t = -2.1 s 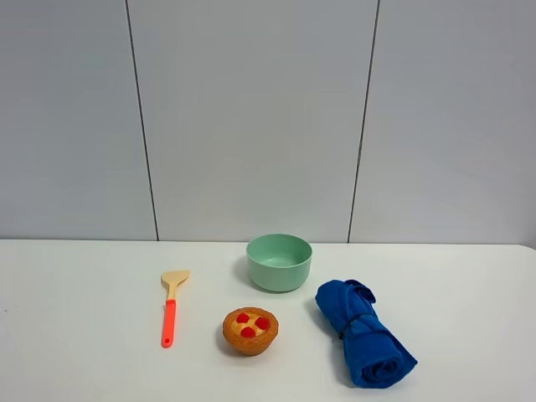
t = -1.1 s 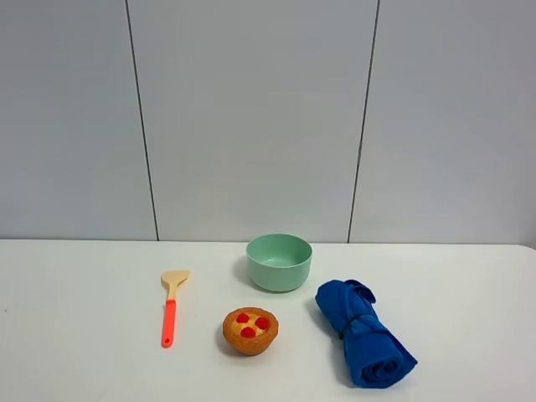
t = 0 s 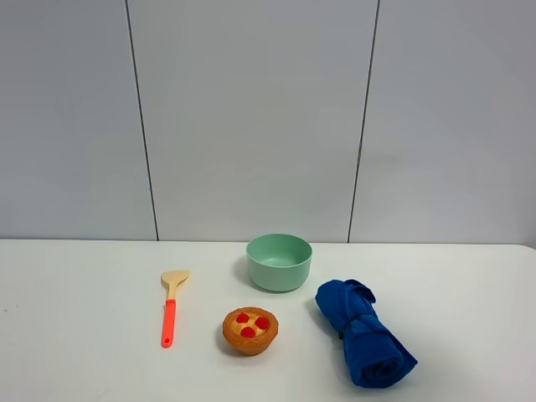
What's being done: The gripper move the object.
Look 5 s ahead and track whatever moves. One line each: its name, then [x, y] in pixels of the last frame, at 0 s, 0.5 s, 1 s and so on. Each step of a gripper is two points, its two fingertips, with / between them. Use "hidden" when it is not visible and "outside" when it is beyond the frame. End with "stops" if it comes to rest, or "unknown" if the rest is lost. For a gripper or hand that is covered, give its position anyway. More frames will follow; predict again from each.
rolled blue cloth: [363, 333] [363, 333] [363, 333] [363, 333] [370, 328] [324, 162] [216, 101] [164, 154] [159, 214] [181, 210] [188, 216]
black robot gripper: outside outside [338, 320]/[409, 316] [331, 344]/[396, 337] [353, 346]/[391, 337] [304, 185]/[344, 169] [208, 131]/[235, 112] [169, 180]/[179, 155] [166, 232]/[169, 208] [187, 229]/[189, 204] [194, 236]/[195, 211]

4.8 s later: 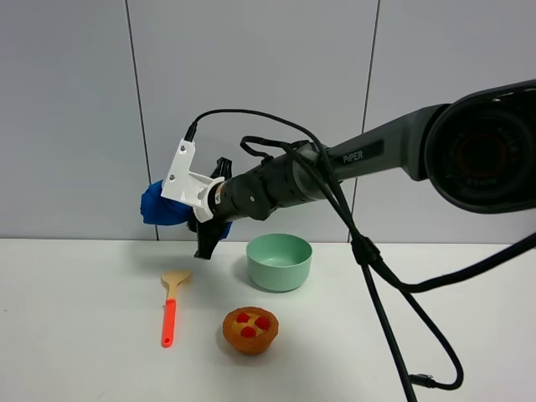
rolled blue cloth: [186, 209] [191, 225] [189, 239] stops
black robot gripper: [192, 229]/[193, 203] [195, 244]/[193, 218] [190, 247]/[180, 221] [199, 118]/[233, 93] [336, 63]/[391, 35] outside outside outside outside outside outside

